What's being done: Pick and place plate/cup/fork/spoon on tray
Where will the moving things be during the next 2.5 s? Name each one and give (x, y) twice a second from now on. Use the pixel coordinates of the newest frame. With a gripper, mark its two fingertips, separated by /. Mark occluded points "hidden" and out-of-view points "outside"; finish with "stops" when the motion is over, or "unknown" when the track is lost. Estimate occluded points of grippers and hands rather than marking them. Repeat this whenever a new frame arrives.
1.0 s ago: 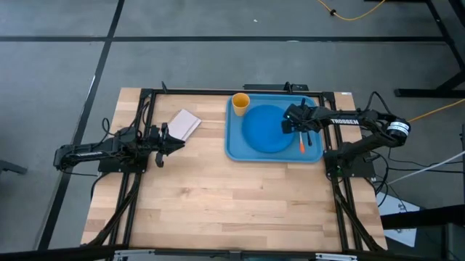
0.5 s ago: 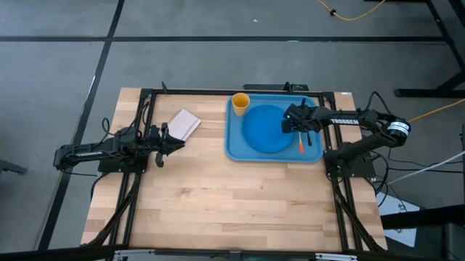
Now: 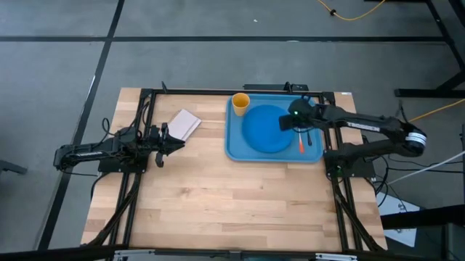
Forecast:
robot's right gripper: (289, 121)/(293, 120) (273, 128)/(276, 125) (273, 160)/(272, 156) (283, 164)/(281, 160) (287, 168)/(285, 163) (293, 162)/(291, 158)

